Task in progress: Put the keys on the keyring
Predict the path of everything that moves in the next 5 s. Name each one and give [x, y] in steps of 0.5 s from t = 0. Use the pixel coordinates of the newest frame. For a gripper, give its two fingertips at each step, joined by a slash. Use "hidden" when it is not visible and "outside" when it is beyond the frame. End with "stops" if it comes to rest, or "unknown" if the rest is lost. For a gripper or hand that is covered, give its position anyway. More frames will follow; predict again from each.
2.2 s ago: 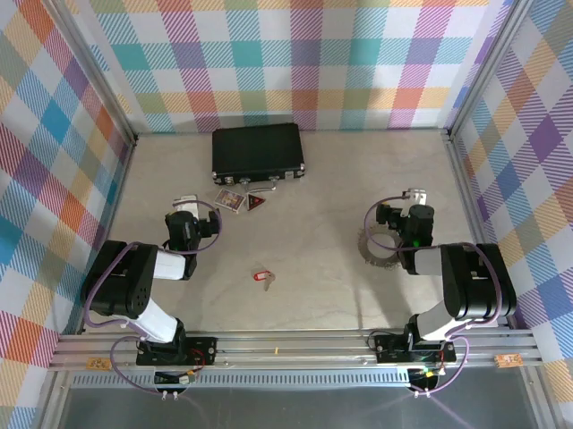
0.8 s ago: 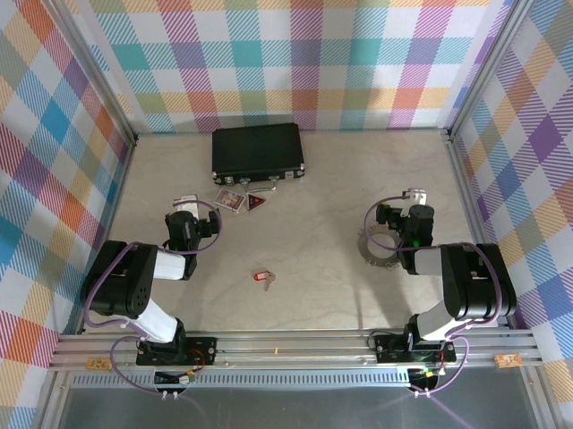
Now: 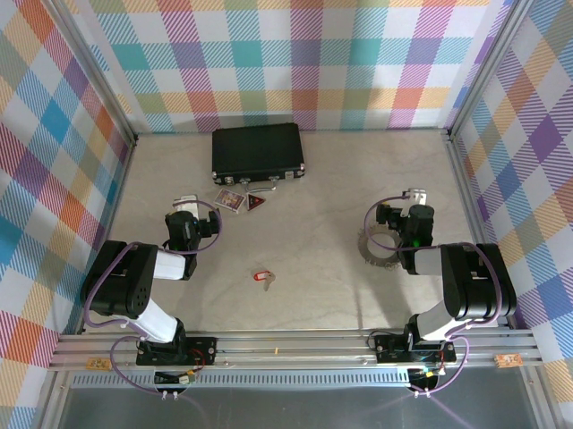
large metal keyring disc: [381, 245] [381, 245] [381, 245] [381, 245] [381, 245] [381, 245] [381, 245] [381, 245] [379, 245] [373, 244] [366, 243]
robot's left gripper: [181, 212]/[211, 209] [181, 212]/[211, 209] [177, 206]/[208, 203] [185, 202]/[214, 194] [247, 239]/[272, 242] [290, 256]/[311, 265] [316, 254]/[334, 264] [321, 249]/[336, 259] [313, 245]/[328, 252] [305, 228]/[321, 235] [298, 226]/[314, 233]
robot's right gripper: [385, 203]/[416, 205] [385, 204]/[415, 206] [391, 190]/[422, 194] [365, 209]/[395, 215] [351, 235]/[378, 240] [363, 226]/[385, 239] [367, 235]/[388, 250] [378, 242]/[400, 259] [378, 237]/[401, 256] [371, 242]/[395, 259] [351, 246]/[377, 259]

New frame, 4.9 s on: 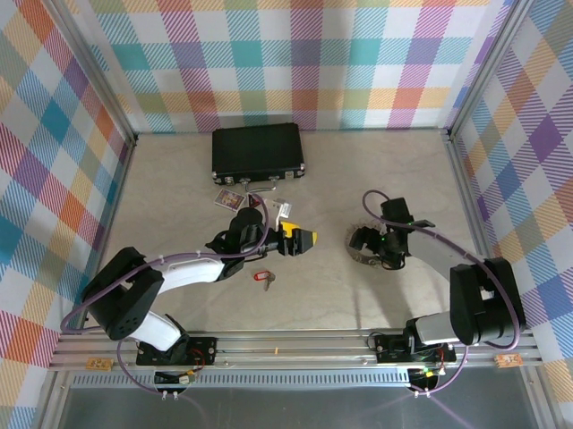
large metal keyring disc: [368, 243] [355, 242] [342, 240] [331, 239] stops
robot's left gripper: [299, 227]/[315, 234] [286, 221]/[302, 225] [279, 224]/[296, 228] [278, 226]/[295, 231] stops
robot's right gripper: [355, 247]/[380, 260] [313, 248]/[339, 256] [324, 244]/[350, 246] [336, 257]/[349, 255] [337, 263]/[346, 261] [337, 264]/[344, 262] [335, 260]/[346, 258] [343, 255]/[352, 256] [343, 254]/[350, 255] stops

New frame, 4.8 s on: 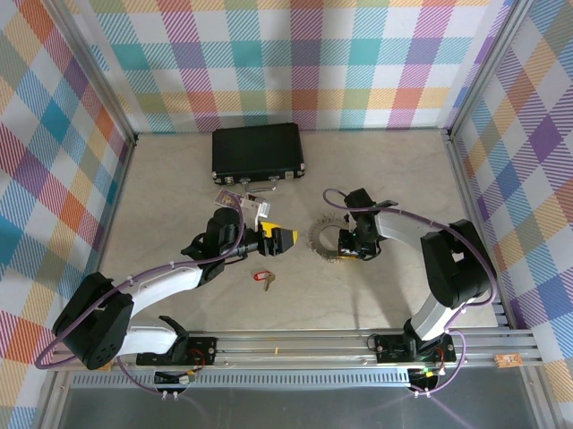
large metal keyring disc: [330, 238] [330, 238] [331, 238] [332, 234] [318, 250] [306, 251] [305, 248] [309, 249] stops
robot's left gripper: [280, 227]/[295, 233] [280, 227]/[295, 233] [279, 227]/[295, 233] [279, 227]/[295, 232] [279, 213]/[291, 222] [278, 213]/[284, 223] [291, 236]/[292, 250] [293, 235]/[294, 248] [299, 229]/[299, 241] [305, 228]/[305, 237] [306, 233]/[306, 233]
robot's right gripper: [342, 256]/[347, 256] [343, 256]/[347, 256] [343, 256]/[345, 256] [346, 252]/[346, 252] [326, 231]/[326, 231] [310, 227]/[310, 227] [307, 218]/[307, 218] [311, 221]/[311, 221] [310, 229]/[310, 229] stops

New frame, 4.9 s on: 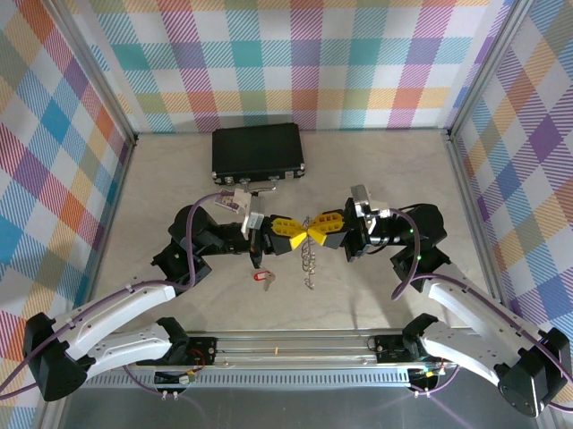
large metal keyring disc: [308, 253] [306, 255] [304, 258] [303, 260] [303, 264] stops
robot's left gripper: [306, 233]/[306, 233] [304, 237]/[304, 238] [297, 241]/[297, 242] [298, 244]/[298, 244] [301, 247]/[301, 247] [301, 247]/[301, 248] [293, 238]/[295, 254] [298, 239]/[299, 249] [300, 243]/[300, 247] stops
robot's right gripper: [309, 229]/[309, 229] [313, 236]/[313, 227] [317, 244]/[318, 229] [313, 247]/[313, 236] [309, 251]/[309, 245] [306, 249]/[306, 249] [306, 247]/[306, 247] [305, 246]/[305, 246] [305, 246]/[305, 246] [305, 246]/[305, 246] [305, 251]/[305, 241]

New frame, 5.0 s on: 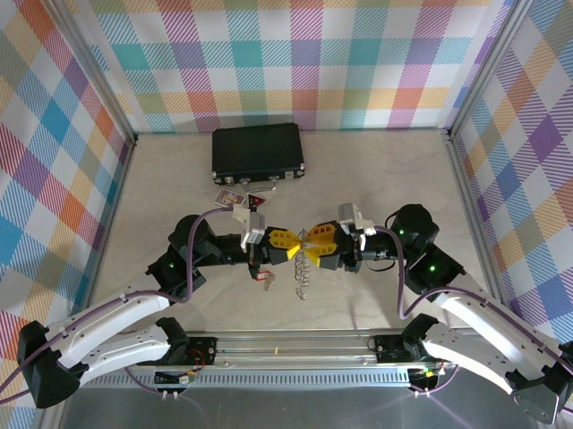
large metal keyring disc: [302, 265] [300, 257] [293, 265] [285, 272] [276, 274] [274, 276] [274, 276] [275, 277] [277, 276] [279, 273] [279, 271]
key with red tag: [265, 279] [265, 279] [265, 279] [265, 279] [265, 279] [265, 279] [265, 279] [265, 279] [276, 278] [291, 278] [305, 278]
robot's left gripper: [301, 243]/[301, 244] [297, 242]/[298, 242] [289, 249]/[289, 250] [281, 252]/[282, 253] [272, 255]/[272, 256] [264, 257]/[265, 258] [264, 257]/[264, 257] [264, 257]/[264, 257] [265, 257]/[266, 257] [270, 256]/[270, 256] [273, 254]/[273, 255]
robot's right gripper: [305, 251]/[305, 241] [314, 245]/[322, 215] [306, 222]/[322, 204] [288, 228]/[307, 223] [263, 260]/[280, 254] [262, 275]/[273, 270] [264, 271]/[271, 268] [267, 272]/[270, 270] [274, 270]/[275, 270] [301, 272]/[301, 272] [314, 267]/[316, 267]

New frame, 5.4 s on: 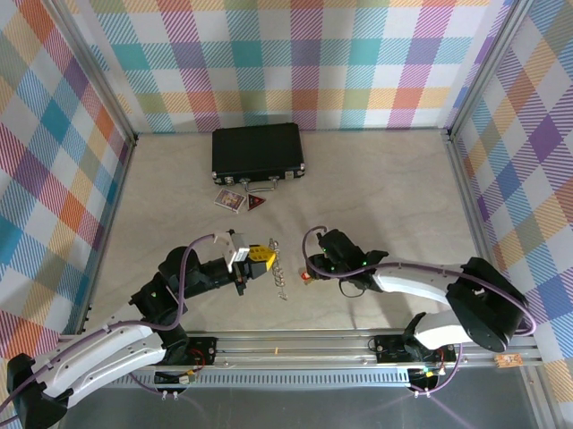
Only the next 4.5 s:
robot's right gripper: [311, 264]/[323, 262] [320, 252]/[333, 253] [318, 266]/[328, 269] [313, 266]/[322, 269] [314, 268]/[320, 270] [318, 269]/[318, 269] [317, 272]/[317, 272] [321, 264]/[321, 264] [322, 259]/[336, 258] [325, 257]/[339, 261]

